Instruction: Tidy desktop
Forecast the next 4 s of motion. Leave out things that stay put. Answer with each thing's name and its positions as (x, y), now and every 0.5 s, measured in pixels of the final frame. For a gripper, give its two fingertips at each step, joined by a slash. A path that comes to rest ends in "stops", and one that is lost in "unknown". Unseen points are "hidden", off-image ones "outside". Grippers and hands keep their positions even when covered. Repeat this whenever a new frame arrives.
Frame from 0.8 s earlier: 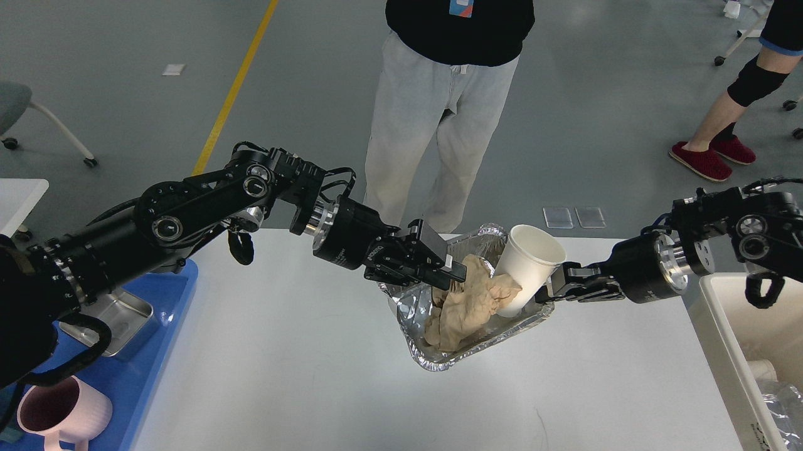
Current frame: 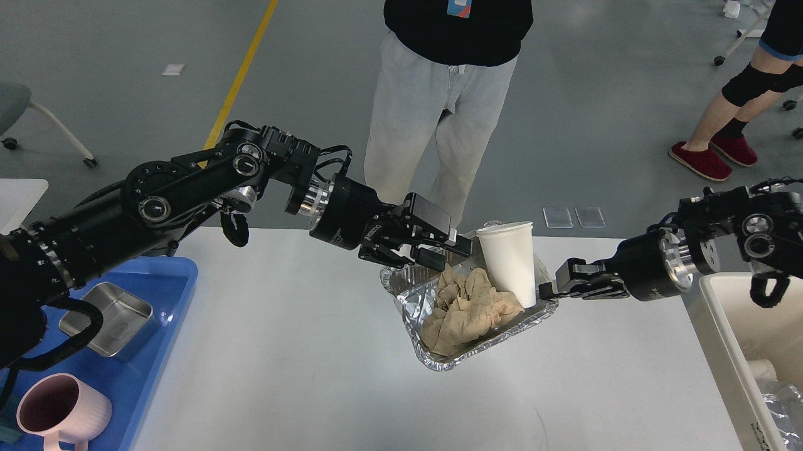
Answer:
aluminum foil tray: (469, 302) (497, 267) (631, 201) (711, 228) (793, 269) (798, 332) (783, 392) (788, 400) (785, 398)
white paper cup: (508, 263) (538, 243) (682, 200) hidden hidden hidden hidden hidden hidden
crumpled brown paper: (468, 311) (494, 281) (615, 212) (697, 237) (783, 276) (797, 327) (777, 400) hidden hidden
robot's left gripper: (474, 248)/(448, 263) (452, 172)/(423, 201) (379, 88)/(361, 129) (315, 21)/(316, 76) (281, 28)/(298, 81) (292, 49)/(320, 100) (292, 49)/(327, 99) (264, 65)/(304, 110) (238, 73)/(279, 117)
robot's right gripper: (534, 292)/(534, 292) (562, 271)/(562, 271) (679, 236)/(679, 236) (792, 282)/(792, 282) outside outside outside (802, 219)/(788, 267) (676, 130)/(642, 173)

